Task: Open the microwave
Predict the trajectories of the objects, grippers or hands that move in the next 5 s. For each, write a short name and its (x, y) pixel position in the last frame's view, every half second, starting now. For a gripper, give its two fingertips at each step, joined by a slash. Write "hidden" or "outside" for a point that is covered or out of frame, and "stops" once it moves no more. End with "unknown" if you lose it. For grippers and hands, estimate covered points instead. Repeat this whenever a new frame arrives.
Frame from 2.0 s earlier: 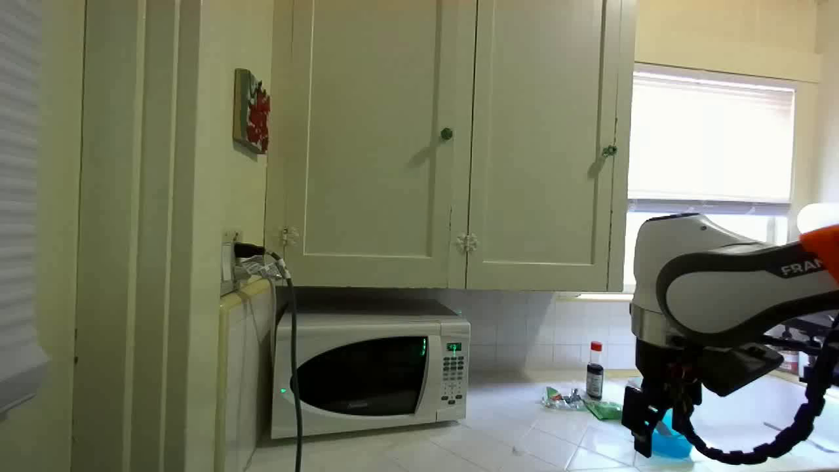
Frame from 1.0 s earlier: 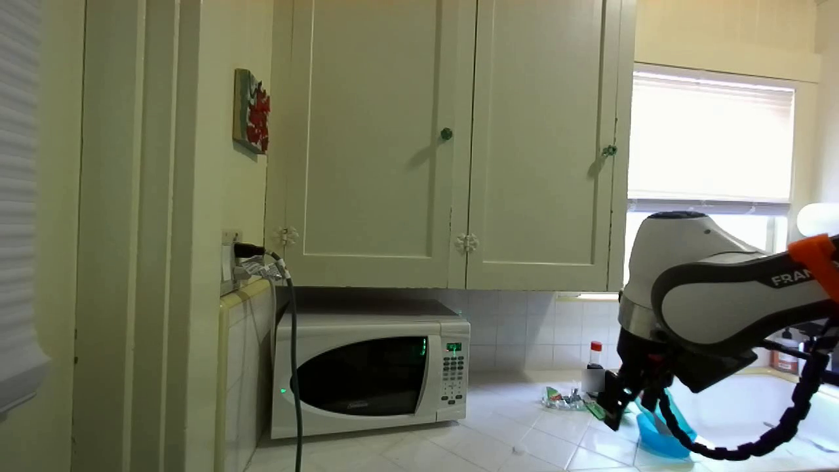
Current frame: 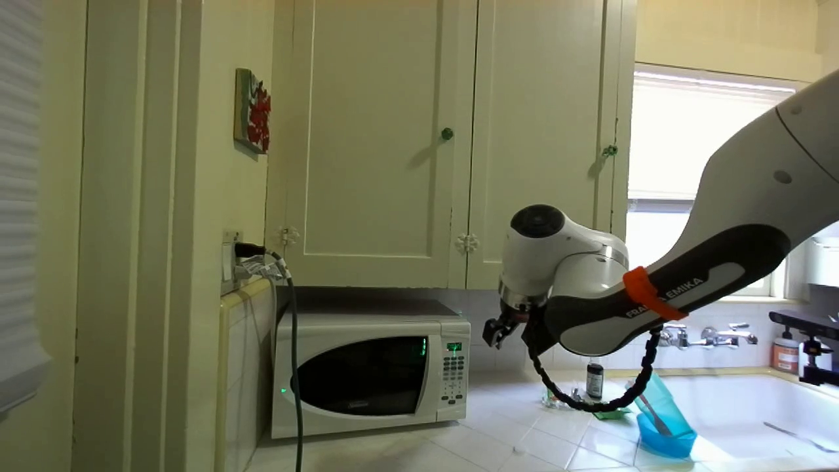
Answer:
gripper: (529, 324)/(498, 345) (539, 322)/(506, 341) (495, 319)/(459, 333) (450, 361)/(415, 374) (431, 364)/(397, 380) (437, 367)/(405, 386) (451, 361)/(423, 381) (452, 356)/(424, 376) (454, 360)/(427, 377) (447, 357)/(420, 373) (447, 359)/(421, 374)

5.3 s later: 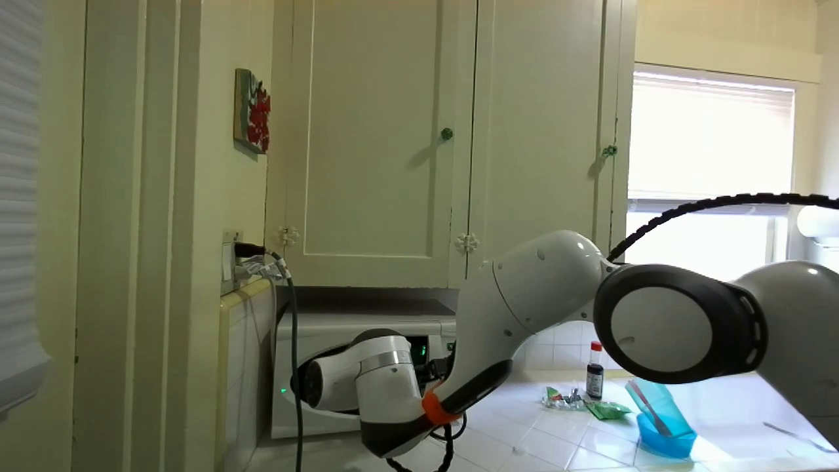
gripper: (453, 368)/(427, 381) (453, 379)/(423, 392) (464, 417)/(431, 430) (467, 404)/(434, 416) (468, 373)/(437, 382) (449, 369)/(418, 379) (442, 375)/(410, 385) (443, 364)/(413, 373) (444, 369)/(414, 377) (452, 382)/(421, 390) (455, 378)/(424, 384)

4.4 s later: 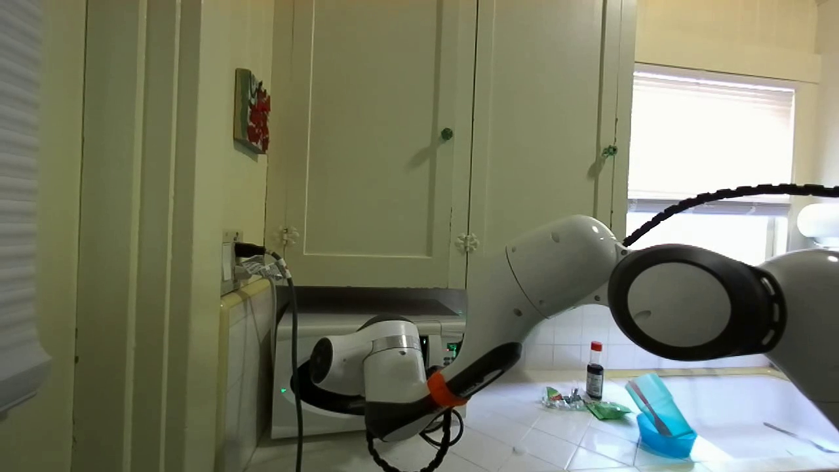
gripper: (450, 379)/(419, 386) (455, 381)/(424, 387) (461, 371)/(430, 376) (452, 374)/(430, 377) (441, 376)/(430, 377) (440, 376)/(429, 378) (438, 375)/(427, 379) (416, 394)/(405, 397) (371, 463)/outside (422, 447)/(389, 462) (449, 419)/(421, 430)

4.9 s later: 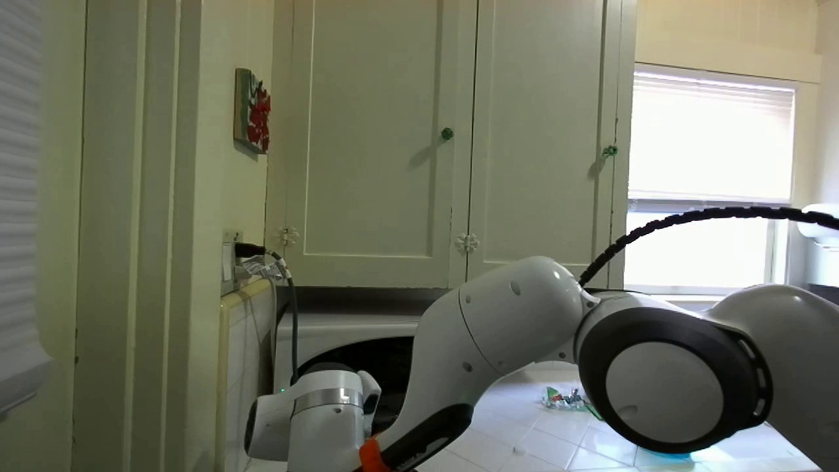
gripper: (448, 422)/(420, 434) (451, 414)/(424, 424) (450, 397)/(423, 400) (431, 368)/(402, 371) (428, 369)/(398, 368) (440, 388)/(409, 381) (439, 384)/(409, 377) (442, 392)/(412, 383) (438, 388)/(407, 381) (438, 388)/(408, 380) (453, 389)/(424, 380)

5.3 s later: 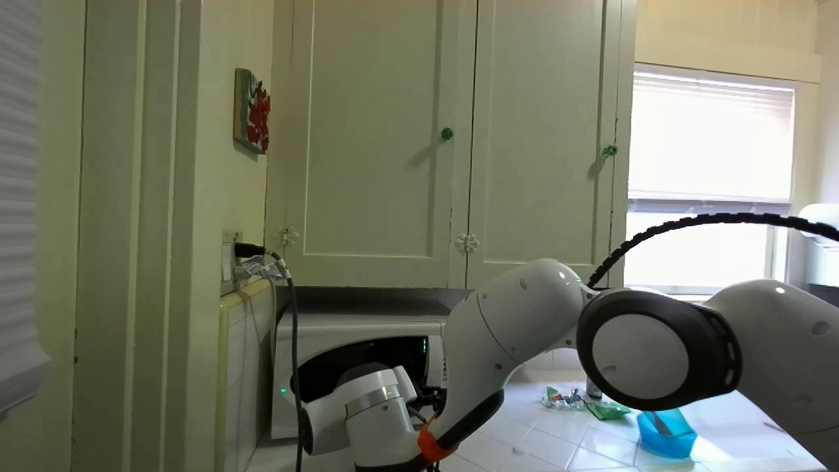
white microwave door: (357, 379) (357, 379) (359, 381) (365, 386) (368, 396) (370, 397) (368, 397) (368, 396) (367, 391) stops
gripper: (460, 388)/(431, 378) (461, 393)/(431, 381) (467, 399)/(437, 383) (474, 404)/(444, 385) (491, 443)/(458, 416) (492, 447)/(456, 423) (489, 434)/(454, 419) (485, 426)/(450, 415) (447, 417)/(411, 408) (425, 424)/(387, 422) (471, 439)/(430, 436)

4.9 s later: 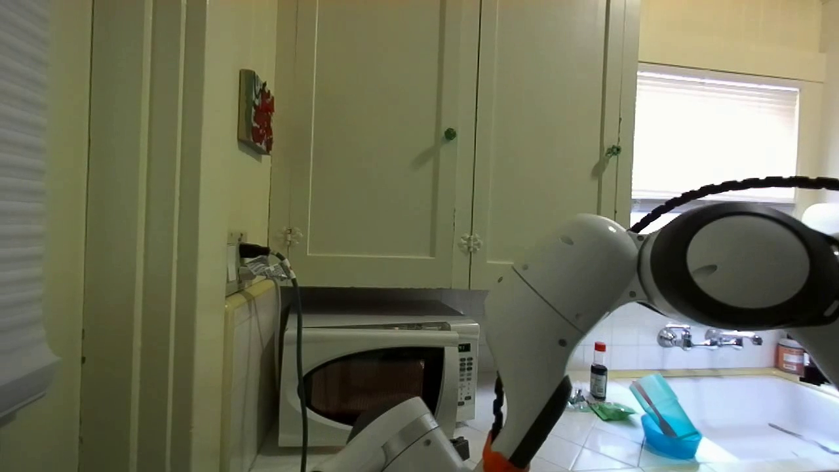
gripper: (457, 439)/(418, 438) (515, 429)/(472, 419) (545, 411)/(501, 401) (526, 384)/(482, 376) (540, 386)/(498, 376) (550, 382)/(511, 386) (541, 359)/(509, 371) (530, 377)/(503, 391) (532, 413)/(512, 433) (527, 375)/(506, 387) (531, 410)/(514, 422)

